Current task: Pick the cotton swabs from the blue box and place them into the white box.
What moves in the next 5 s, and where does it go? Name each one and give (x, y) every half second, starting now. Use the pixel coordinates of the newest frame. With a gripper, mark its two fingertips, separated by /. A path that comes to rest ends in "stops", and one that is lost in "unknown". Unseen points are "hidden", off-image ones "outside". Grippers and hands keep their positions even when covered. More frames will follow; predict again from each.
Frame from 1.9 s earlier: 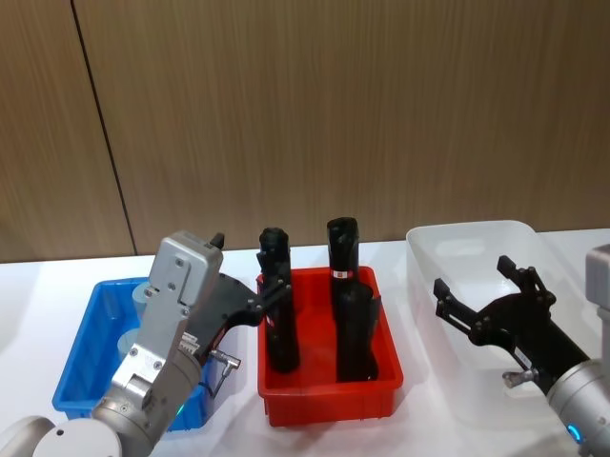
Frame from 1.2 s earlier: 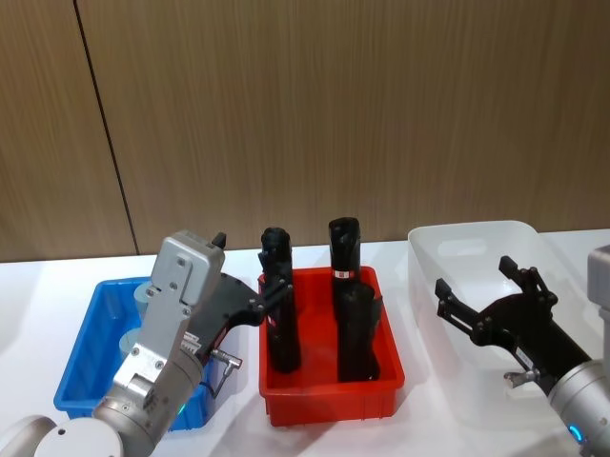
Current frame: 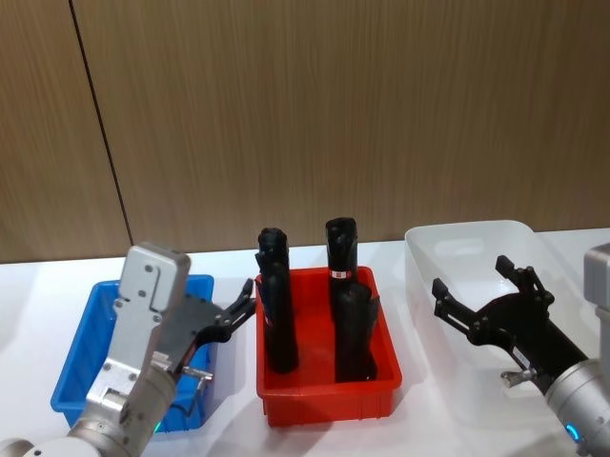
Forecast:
left gripper: (175, 261)/(251, 282) (132, 295)/(211, 301) (117, 311)/(191, 314) (104, 322)/(175, 323) (92, 334)/(160, 330) (93, 337)/(159, 333) (102, 334)/(167, 333) (104, 336)/(168, 337) (105, 340)/(168, 340) (112, 341)/(164, 340) (117, 332)/(165, 332)

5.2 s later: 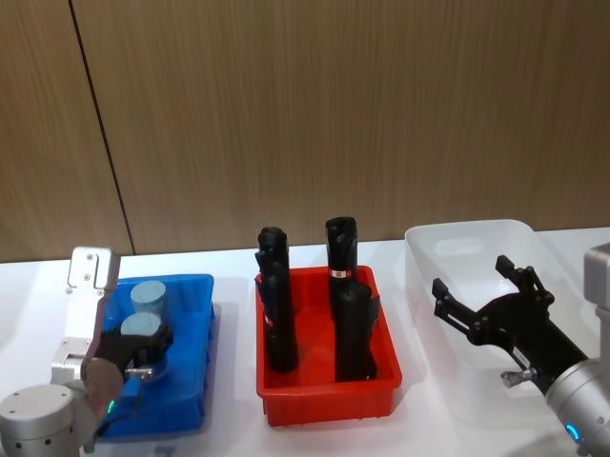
cotton swab jar with blue lid: (145, 347) (164, 307) (197, 287) (243, 283) (290, 294) (321, 318) (332, 331) stops
left gripper: (118, 327)/(167, 328) (137, 287)/(185, 290) (172, 264)/(218, 275) (221, 256)/(262, 277) (272, 263)/(306, 291) (306, 286)/(335, 319) (321, 297)/(346, 333) stops
right gripper: (437, 282)/(499, 259) (437, 282)/(499, 259) (438, 282)/(500, 259) (440, 282)/(502, 259) (440, 282)/(502, 259) (437, 282)/(499, 259) (437, 282)/(499, 259) (437, 282)/(499, 259) (425, 297)/(482, 269) (409, 315)/(460, 280) (393, 333)/(438, 292)

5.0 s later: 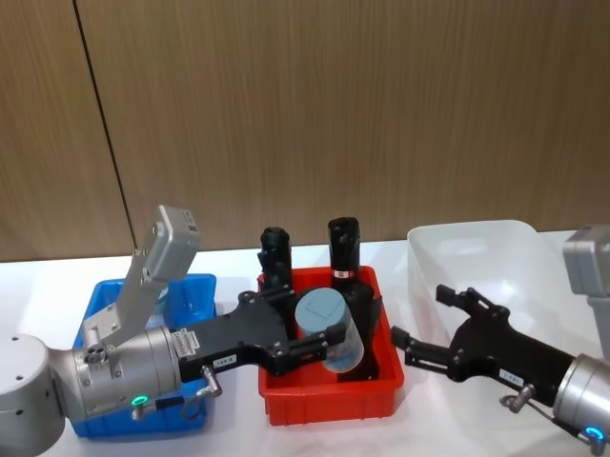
cotton swab jar with blue lid: (330, 330) (327, 330) (327, 330) (327, 330) (327, 330) (330, 329) (328, 329) (326, 329) (323, 328) (328, 324) (364, 306)
left gripper: (319, 296)/(344, 332) (317, 296)/(341, 332) (317, 296)/(341, 332) (317, 296)/(341, 332) (318, 296)/(342, 332) (320, 296)/(344, 332) (318, 296)/(342, 332) (317, 296)/(341, 333) (313, 292)/(343, 337) (309, 288)/(345, 341) (309, 288)/(345, 341)
right gripper: (393, 333)/(438, 292) (370, 363)/(404, 311) (352, 366)/(383, 314) (336, 371)/(365, 320) (326, 374)/(354, 323) (326, 369)/(355, 317) (321, 371)/(350, 318) (317, 370)/(344, 321) (315, 364)/(341, 326) (320, 360)/(344, 323) (354, 341)/(380, 307)

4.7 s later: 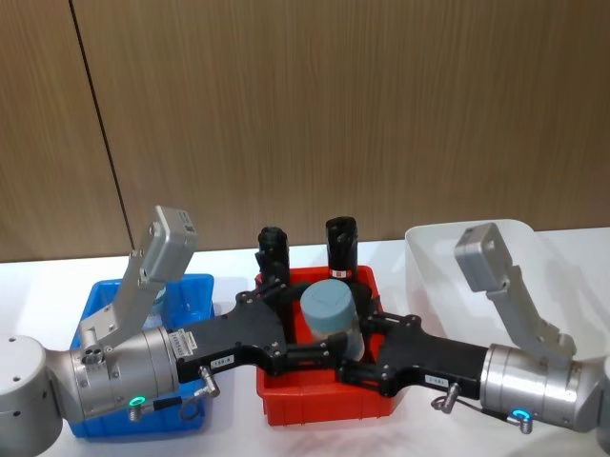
cotton swab jar with blue lid: (333, 322) (385, 296) (438, 270) (486, 260) (518, 301) (537, 355) stops
left gripper: (309, 288)/(345, 341) (309, 288)/(345, 341) (309, 288)/(346, 341) (309, 288)/(346, 341) (309, 288)/(346, 341) (306, 286)/(345, 339) (294, 275)/(342, 327) (279, 264)/(334, 313) (261, 254)/(319, 295) (239, 244)/(301, 280) (223, 237)/(287, 281)
right gripper: (323, 358)/(348, 320) (374, 330)/(401, 299) (425, 302)/(455, 278) (471, 289)/(504, 270) (489, 293)/(527, 270) (485, 298)/(529, 271) (465, 299)/(513, 271) (449, 296)/(502, 269) (441, 286)/(500, 262) (437, 282)/(499, 259) (437, 282)/(499, 259)

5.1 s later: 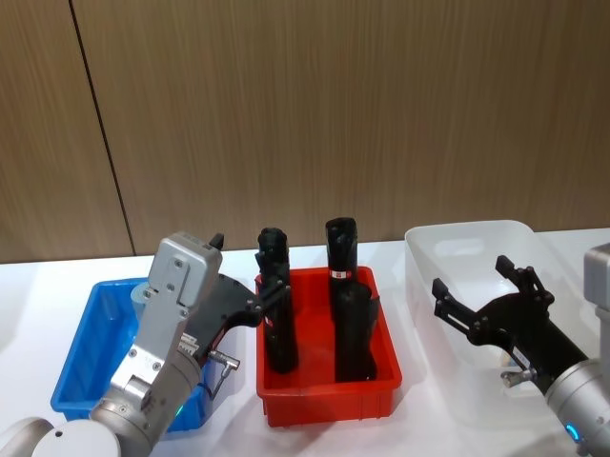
black trash bag roll: (356, 333) (356, 333) (356, 333) (356, 333) (356, 333) (356, 333) (356, 333) (356, 333) (358, 331) (359, 320) (371, 281)
right gripper: (437, 282)/(499, 259) (436, 283)/(498, 259) (417, 294)/(476, 267) (389, 304)/(446, 277) (363, 312)/(415, 285) (343, 319)/(391, 290) (330, 319)/(377, 288) (325, 313)/(372, 284) (332, 307)/(367, 284) (338, 292)/(366, 274) (352, 252)/(382, 234)

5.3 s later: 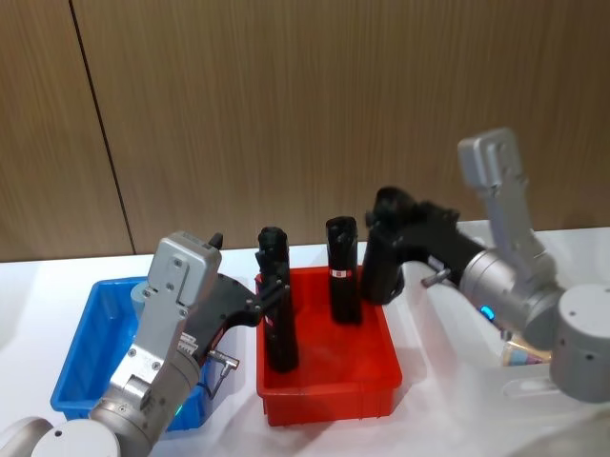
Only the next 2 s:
black trash bag roll: (386, 247) (436, 197) (478, 204) (493, 239) (479, 287)
right gripper: (369, 216)/(400, 200) (421, 167)/(457, 152) (462, 173)/(501, 159) (476, 201)/(525, 189) (469, 212)/(524, 197)

